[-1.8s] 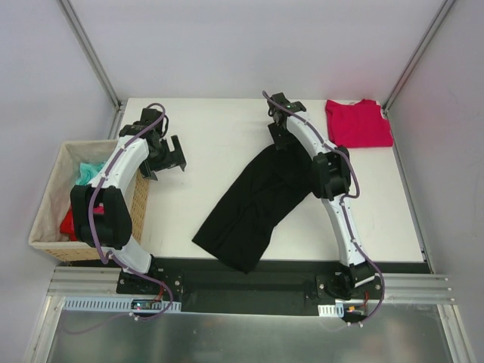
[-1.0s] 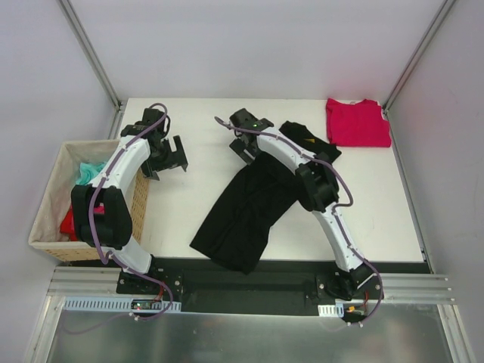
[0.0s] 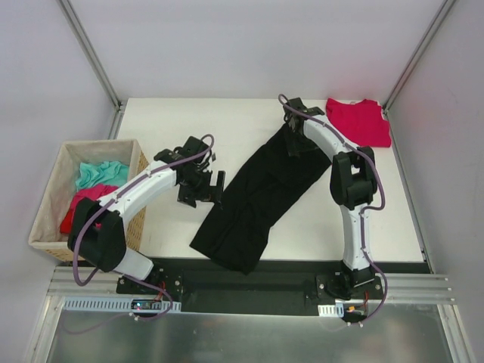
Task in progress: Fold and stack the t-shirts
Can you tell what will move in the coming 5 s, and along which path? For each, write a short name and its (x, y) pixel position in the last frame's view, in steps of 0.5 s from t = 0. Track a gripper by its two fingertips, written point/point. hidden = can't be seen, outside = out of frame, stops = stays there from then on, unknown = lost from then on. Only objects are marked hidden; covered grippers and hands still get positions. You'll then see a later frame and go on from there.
black t-shirt: (262, 194) (262, 194) (263, 194) (268, 194) (275, 194) (275, 194) (275, 194) (275, 194) (275, 194) (275, 194) (268, 194)
robot's left gripper: (197, 205)/(222, 206) (215, 226)/(239, 234) (217, 240)/(241, 246) (228, 246)/(252, 252) (251, 251)/(274, 259) (248, 228)/(269, 240) (246, 142)/(269, 149) (231, 153)/(254, 160) (224, 146)/(247, 153) (230, 158)/(252, 169) (222, 160)/(244, 170)
robot's right gripper: (300, 156)/(324, 150) (303, 152)/(326, 147) (307, 156)/(331, 152) (304, 149)/(327, 146) (288, 141)/(311, 139) (290, 154)/(313, 149) (323, 135)/(355, 135) (317, 158)/(349, 155) (312, 162)/(344, 158) (310, 163)/(341, 159) (310, 165)/(341, 161)

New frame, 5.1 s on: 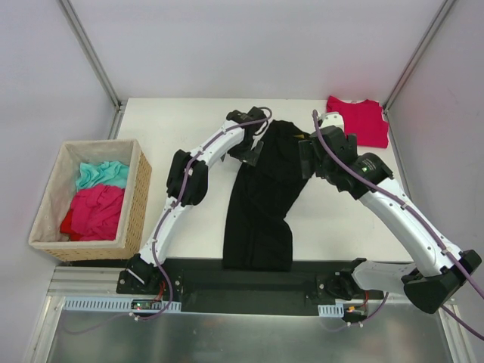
black t-shirt: (265, 194) (256, 194) (247, 193) (247, 193) (247, 193) (247, 193) (246, 193) stops
robot's left gripper: (219, 160)/(241, 169) (203, 164)/(227, 171) (193, 147)/(217, 153) (195, 138)/(217, 146) (215, 124)/(237, 131) (211, 127)/(232, 136) (204, 129)/(225, 137) (195, 135)/(217, 139) (188, 142)/(212, 145) (195, 190)/(219, 198) (191, 184)/(217, 191)
robot's right gripper: (310, 165)/(341, 161) (309, 166)/(340, 161) (310, 168)/(340, 164) (309, 168)/(340, 164) (307, 170)/(338, 165) (306, 170)/(337, 164) (305, 171)/(336, 165) (305, 171)/(336, 165) (285, 166)/(311, 156) (275, 187)/(297, 175) (262, 199)/(282, 185)

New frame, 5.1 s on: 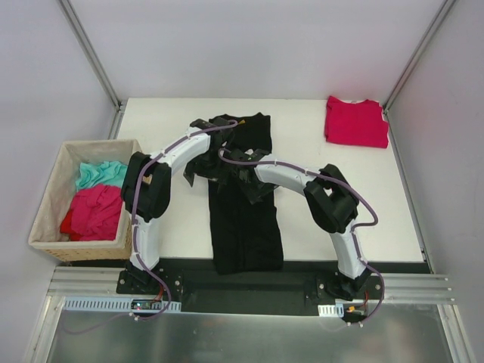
black t-shirt: (243, 194) (243, 191) (245, 182) (245, 178) (245, 178) (245, 178) (245, 178) (245, 178) (245, 178) (241, 177) (235, 174)
robot's left gripper: (192, 185)/(217, 191) (197, 177)/(222, 184) (204, 158)/(228, 163) (196, 159)/(221, 164) (197, 184)/(210, 185) (209, 205)/(214, 205) (222, 223)/(233, 225) (225, 218)/(241, 220) (202, 208)/(231, 209) (185, 206)/(214, 204) (176, 208)/(206, 204)
robot's right gripper: (263, 199)/(283, 185) (265, 193)/(286, 180) (266, 181)/(287, 169) (270, 179)/(292, 167) (285, 192)/(308, 183) (285, 219)/(292, 214) (276, 237)/(288, 228) (276, 230)/(290, 220) (271, 226)/(292, 213) (258, 231)/(278, 216) (243, 230)/(262, 215)

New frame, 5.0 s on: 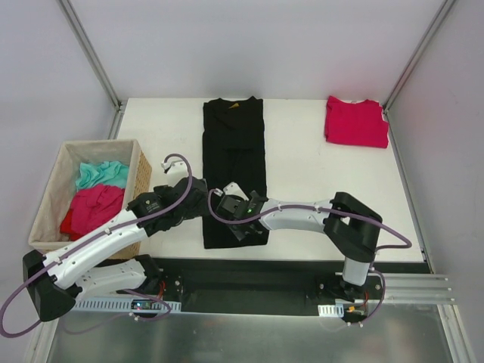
robot's left gripper: (176, 208)/(206, 204) (180, 210)/(208, 206) (185, 224)/(206, 227) (183, 206)/(202, 218) (178, 205)/(196, 220) (138, 196)/(167, 200) (139, 198)/(168, 201) (169, 222)/(194, 224) (187, 244)/(208, 241) (197, 243)/(218, 240) (200, 247)/(220, 243)
robot's right gripper: (243, 230)/(262, 215) (246, 226)/(267, 211) (270, 251)/(284, 233) (282, 234)/(291, 211) (280, 244)/(280, 220) (270, 246)/(276, 220) (270, 256)/(274, 232) (266, 236)/(285, 221) (276, 236)/(291, 228) (271, 240)/(289, 234) (256, 253)/(271, 244)

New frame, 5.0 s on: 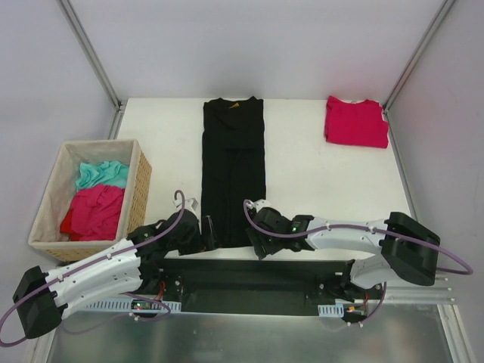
black t-shirt: (234, 173) (234, 173) (234, 173) (234, 173) (234, 173) (234, 172) (234, 166) (234, 158) (235, 154) (236, 151) (236, 149)
robot's left gripper: (200, 247)/(220, 243) (199, 244)/(218, 241) (201, 245)/(211, 243) (202, 245)/(208, 243) (203, 244)/(207, 243) (206, 237)/(208, 236) (209, 210)/(211, 209) (207, 198)/(209, 198) (198, 173)/(199, 172) (202, 157)/(203, 157) (205, 157)/(206, 156)
robot's right gripper: (256, 252)/(271, 244) (256, 245)/(271, 237) (262, 241)/(274, 235) (262, 241)/(272, 236) (260, 239)/(264, 237) (260, 239)/(261, 239) (259, 227)/(260, 226) (259, 198)/(260, 198) (264, 183)/(264, 183) (262, 170)/(262, 170) (260, 159)/(261, 159)

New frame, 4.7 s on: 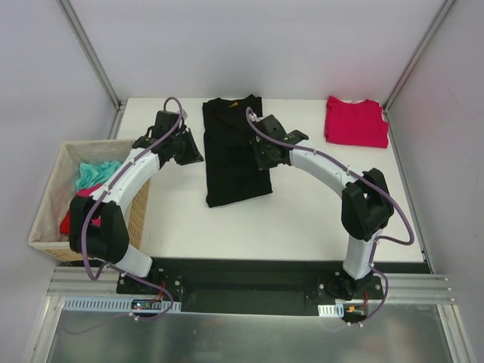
robot's left gripper: (202, 158)/(203, 158) (206, 155)/(206, 155) (205, 153)/(206, 153) (208, 153)/(210, 153) (203, 174)/(223, 172) (204, 158)/(224, 155) (202, 159)/(219, 155) (206, 156)/(222, 151) (207, 157)/(223, 151) (216, 155)/(217, 154) (207, 168)/(222, 162)
robot's right gripper: (261, 167)/(261, 166) (261, 155)/(262, 155) (255, 158)/(276, 154) (253, 154)/(278, 148) (248, 176)/(272, 167) (249, 157)/(272, 151) (255, 152)/(274, 148) (253, 147)/(270, 145) (252, 155)/(261, 153) (258, 161)/(258, 161) (258, 162)/(258, 162)

